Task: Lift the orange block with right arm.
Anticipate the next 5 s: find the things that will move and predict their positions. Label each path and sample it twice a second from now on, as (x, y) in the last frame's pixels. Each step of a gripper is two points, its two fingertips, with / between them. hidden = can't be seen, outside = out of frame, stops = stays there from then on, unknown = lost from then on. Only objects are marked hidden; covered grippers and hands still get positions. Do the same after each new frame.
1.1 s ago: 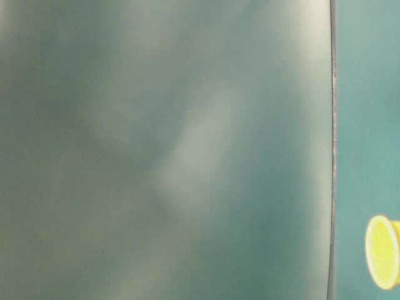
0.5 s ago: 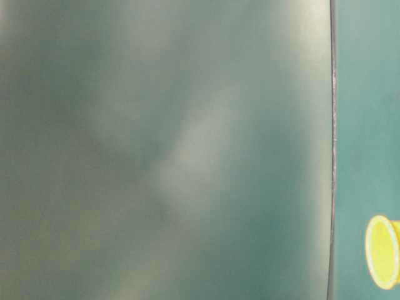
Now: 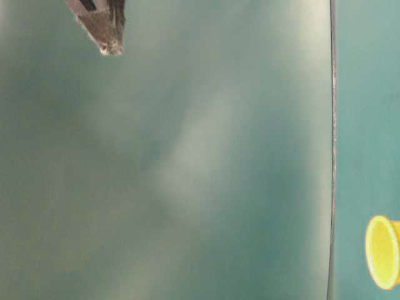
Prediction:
orange block: hidden hidden hidden hidden hidden hidden hidden hidden hidden (360, 115) (222, 115)
black robot gripper: (105, 52)/(117, 52) (136, 103)/(163, 98) (231, 132)/(246, 114) (355, 145)/(349, 115) outside outside outside outside outside (378, 143)/(375, 111) (238, 145)/(241, 113)

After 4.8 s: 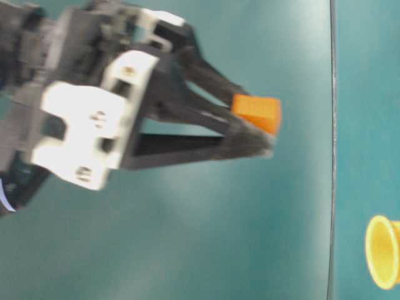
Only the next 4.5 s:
orange block: (254, 118) (169, 116) (94, 127) (56, 121) (53, 119) stops
black robot gripper: (270, 149)/(269, 116) (183, 144)/(193, 112) (104, 155)/(126, 121) (64, 148)/(91, 114) (60, 147)/(87, 113) stops

